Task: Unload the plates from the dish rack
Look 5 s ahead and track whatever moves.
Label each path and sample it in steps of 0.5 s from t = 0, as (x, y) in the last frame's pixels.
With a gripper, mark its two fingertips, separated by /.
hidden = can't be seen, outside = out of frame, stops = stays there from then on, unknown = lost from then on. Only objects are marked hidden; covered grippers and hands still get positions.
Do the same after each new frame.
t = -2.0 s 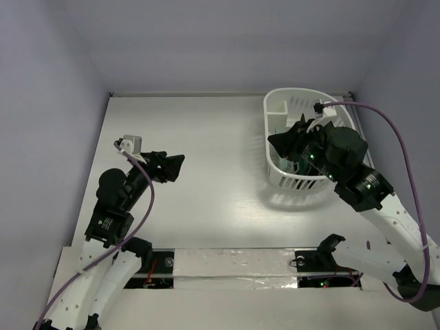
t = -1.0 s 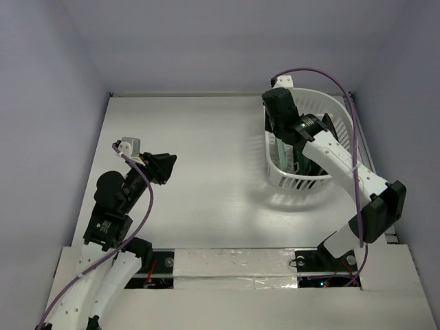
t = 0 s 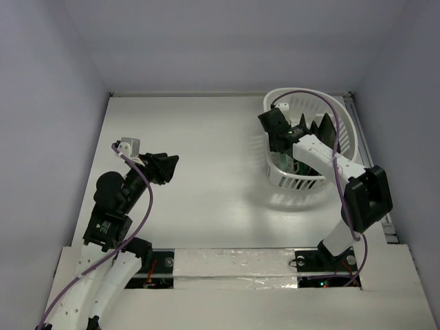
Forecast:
pale green rectangular plate: (283, 148) (284, 148) (285, 148) (284, 145) (280, 135) (263, 115) (199, 130) (172, 148) (168, 152) (165, 154) (165, 155)
black floral square plate: (313, 149) (313, 149) (315, 148) (314, 148) (307, 149) stops
right gripper: (276, 145)/(289, 145) (280, 146)/(287, 146) (283, 146)/(287, 146) (281, 143)/(285, 143) (280, 135)/(284, 135) (271, 120)/(275, 123) (212, 124)/(216, 128) (185, 141)/(188, 145) (180, 147)/(184, 150) (171, 146)/(183, 150) (205, 120)/(213, 133)

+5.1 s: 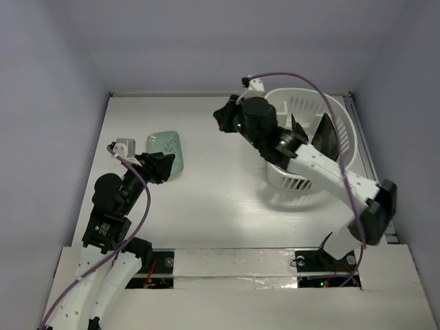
black floral square plate: (305, 149) (305, 149) (305, 149) (305, 149) (305, 149) (305, 149) (307, 149) (312, 149) (313, 148) (313, 148) (314, 144)
right gripper: (214, 114)/(220, 129) (284, 143)/(294, 148) (295, 148)/(305, 151) (292, 150)/(302, 153) (297, 150)/(308, 152) (298, 150)/(310, 152) (301, 149)/(313, 151) (305, 147)/(318, 149) (308, 148)/(317, 149) (310, 147)/(316, 148) (313, 142)/(318, 144)

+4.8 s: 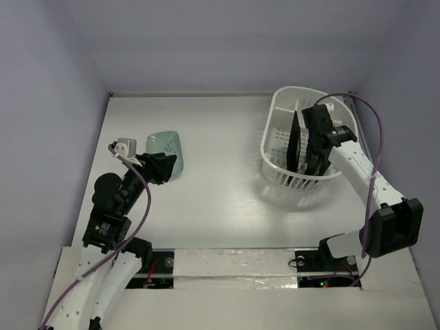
black floral square plate: (313, 147) (315, 139) (268, 131) (220, 159) (209, 182) (209, 188) (211, 190) stops
right gripper: (310, 146)/(315, 147) (318, 138)/(322, 139) (284, 135)/(288, 139) (238, 152)/(242, 157) (224, 172)/(227, 176) (224, 179)/(228, 183) (224, 178)/(229, 191) (233, 162)/(236, 176) (273, 141)/(284, 148) (287, 140)/(302, 142) (295, 142)/(304, 143)

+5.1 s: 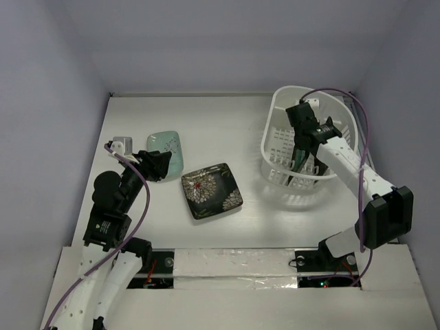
teal square plate with brown rim: (300, 147) (303, 149) (302, 144) (300, 132) (251, 141) (211, 169) (207, 181) (207, 182) (209, 185) (211, 188) (211, 189)
right gripper: (297, 142)/(304, 144) (301, 145)/(306, 146) (299, 141)/(304, 142) (304, 136)/(308, 138) (266, 141)/(271, 146) (227, 164)/(231, 168) (221, 175)/(226, 180) (221, 177)/(226, 182) (222, 179)/(228, 184) (223, 180)/(232, 187) (238, 158)/(240, 172)

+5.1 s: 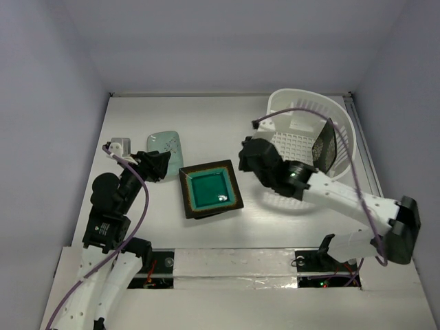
black floral square plate: (324, 149) (324, 149) (324, 149) (322, 149) (322, 147) (319, 138) (288, 125) (212, 177) (207, 179) (210, 184) (213, 187)
right gripper: (241, 154)/(241, 169) (306, 139)/(318, 146) (313, 142)/(328, 145) (316, 144)/(324, 146) (317, 145)/(321, 146) (315, 138)/(320, 141) (303, 132)/(307, 142) (229, 174)/(234, 179) (222, 179)/(228, 183) (221, 184)/(231, 190) (219, 185)/(232, 195)

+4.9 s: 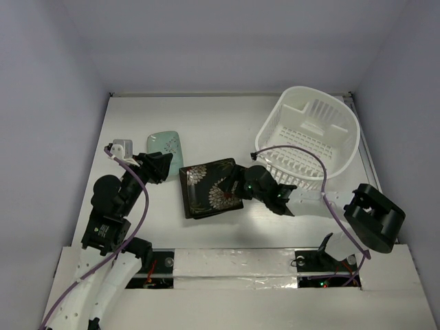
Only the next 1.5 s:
right gripper: (218, 186)/(232, 196) (224, 182)/(233, 192) (238, 168)/(241, 184) (256, 141)/(256, 153)

